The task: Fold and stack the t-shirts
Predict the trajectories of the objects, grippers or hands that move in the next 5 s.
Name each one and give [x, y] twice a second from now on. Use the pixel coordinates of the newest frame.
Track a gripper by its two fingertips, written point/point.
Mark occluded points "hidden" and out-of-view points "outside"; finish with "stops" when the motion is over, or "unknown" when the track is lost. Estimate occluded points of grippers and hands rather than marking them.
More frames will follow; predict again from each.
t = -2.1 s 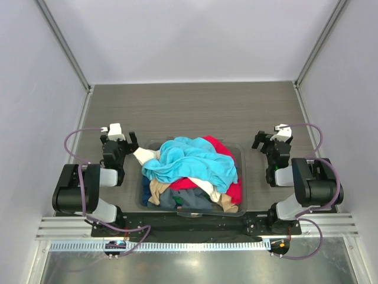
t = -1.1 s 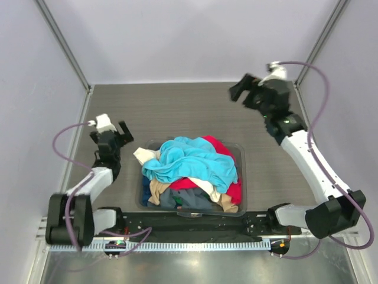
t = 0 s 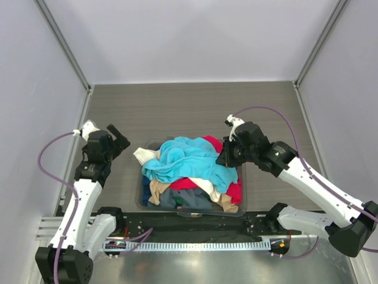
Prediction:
turquoise t-shirt: [192, 162] [256, 104] [283, 141] [264, 144] [238, 137] [221, 136] [206, 140] [201, 161] [196, 179] stops
clear bin of clothes: [191, 177] [191, 177] [193, 168] [150, 135] [118, 114] [111, 109] [105, 106] stops
robot's left gripper: [109, 151]/[125, 138] [127, 150]/[144, 143] [151, 156]/[152, 156] [107, 147]/[108, 145] [82, 141]/[81, 138] [87, 140]/[83, 121] [75, 146]/[80, 125] [81, 151]/[89, 131] [104, 155]/[117, 139] [142, 164]/[159, 160] [151, 160]/[151, 160]
robot's right gripper: [218, 161]/[218, 161] [314, 82]/[314, 82] [315, 97]/[316, 97] [288, 103]/[288, 103] [267, 110]/[267, 110] [257, 118]/[257, 118] [193, 88]/[193, 88] [245, 138]/[268, 140] [224, 155]/[244, 161] [222, 188]/[240, 193] [225, 189]/[236, 192]

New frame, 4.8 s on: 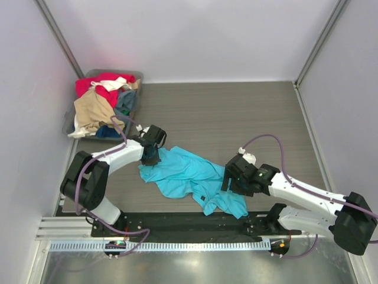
turquoise t-shirt: [196, 179] [193, 176] [194, 161] [200, 148] [209, 137] stops
robot's left gripper: [152, 164]/[153, 164] [143, 140]/[143, 140] [132, 129]/[132, 129] [133, 134]/[133, 134] [135, 118]/[135, 118] [147, 140]/[147, 140] [146, 144]/[146, 144] [145, 149]/[145, 149] [131, 154]/[144, 147] [143, 171]/[152, 167] [141, 166]/[148, 164]
robot's right gripper: [222, 189]/[238, 193] [231, 190]/[231, 190] [254, 140]/[254, 140] [261, 129]/[261, 129] [263, 68]/[269, 71] [241, 130]/[261, 136] [211, 183]/[231, 183] [199, 187]/[216, 185] [205, 186]/[214, 184] [206, 184]/[211, 184] [207, 184]/[210, 183]

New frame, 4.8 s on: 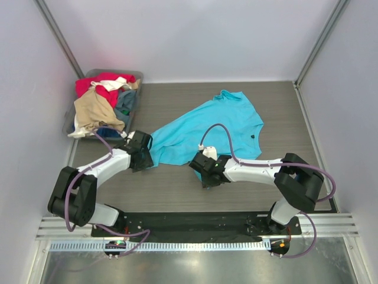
turquoise t-shirt: [210, 135] [210, 135] [211, 134] [213, 147] [210, 160] [205, 156] [220, 142] stops
robot's left gripper: [141, 168]/[149, 165] [144, 163]/[145, 163] [143, 146]/[143, 146] [111, 121]/[111, 121] [88, 107]/[88, 108] [147, 84]/[149, 83] [143, 116]/[161, 107] [157, 138]/[174, 131] [154, 143]/[171, 137] [135, 155]/[155, 151] [133, 158]/[153, 155]
robot's right gripper: [207, 184]/[211, 184] [208, 183]/[209, 183] [225, 180]/[225, 180] [287, 129]/[287, 129] [354, 96]/[354, 96] [280, 69]/[280, 69] [245, 108]/[259, 108] [250, 110]/[263, 113] [243, 104]/[252, 107] [245, 103]/[248, 104] [240, 99]/[241, 99]

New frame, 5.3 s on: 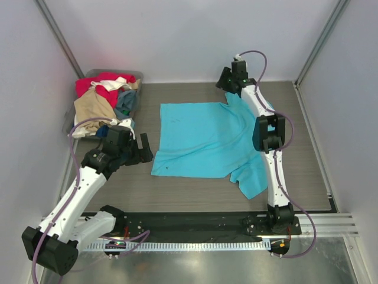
turquoise t-shirt: [223, 140] [223, 140] [223, 140] [223, 136] [223, 134] [223, 134] [223, 134] [223, 132] [222, 132] [222, 132] [219, 136]
robot's left gripper: [133, 158]/[152, 155] [139, 157]/[158, 153] [173, 121]/[189, 117] [161, 105]/[175, 98] [154, 106]/[172, 101] [146, 179]/[164, 174] [159, 173]/[167, 169] [155, 163]/[155, 163] [158, 162]/[158, 161] [157, 165]/[157, 165] [152, 168]/[152, 168]
robot's right gripper: [217, 86]/[225, 89] [238, 99]/[249, 103] [259, 115]/[269, 119] [258, 99]/[268, 103] [261, 95]/[272, 100] [264, 149]/[276, 159] [258, 162]/[267, 171] [260, 177]/[267, 186] [251, 185]/[253, 187] [256, 182]/[256, 182] [275, 176]/[275, 176]

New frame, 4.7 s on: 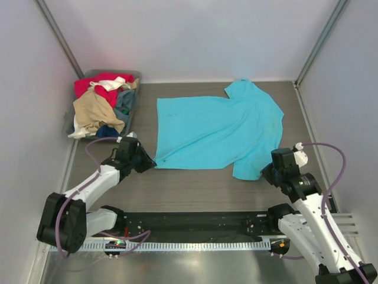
turquoise t-shirt: [221, 131] [218, 139] [218, 139] [218, 140] [218, 140] [217, 137] [217, 130] [217, 128] stops
robot's left gripper: [155, 164]/[156, 164] [151, 172]/[151, 172] [151, 169]/[151, 169] [154, 172]/[154, 172] [158, 172]/[158, 172] [156, 169]/[156, 169] [156, 149]/[156, 149] [154, 142]/[154, 142] [149, 141]/[157, 136] [145, 165]/[151, 161] [147, 162]/[152, 158]
robot's right gripper: [262, 172]/[262, 172] [285, 173]/[285, 173] [253, 172]/[266, 182] [244, 185]/[259, 195] [250, 192]/[251, 192] [252, 172]/[252, 172] [258, 146]/[258, 146] [257, 129]/[257, 129] [252, 116]/[270, 121] [268, 153]/[277, 163] [269, 153]/[272, 158]

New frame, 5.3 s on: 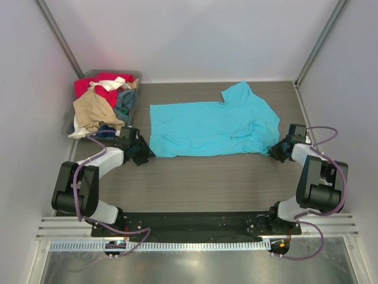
turquoise t-shirt: [217, 125] [216, 125] [212, 128] [207, 135] [207, 135] [207, 135] [207, 135] [207, 135] [207, 137] [212, 134] [212, 134]
robot's left gripper: [148, 160]/[154, 155] [153, 153]/[153, 153] [140, 150]/[140, 150] [131, 167]/[139, 160] [128, 159]/[142, 151] [126, 156]/[140, 150] [127, 156]/[140, 151] [128, 152]/[137, 148] [145, 112]/[152, 109] [151, 106]/[158, 104] [151, 109]/[157, 107]
robot's right gripper: [270, 154]/[270, 154] [272, 152]/[272, 152] [284, 151]/[284, 151] [284, 150]/[297, 165] [258, 131]/[272, 142] [236, 91]/[250, 96] [231, 92]/[242, 93] [233, 93]/[233, 93] [257, 99]/[257, 99] [261, 103]/[261, 103] [258, 103]/[258, 103]

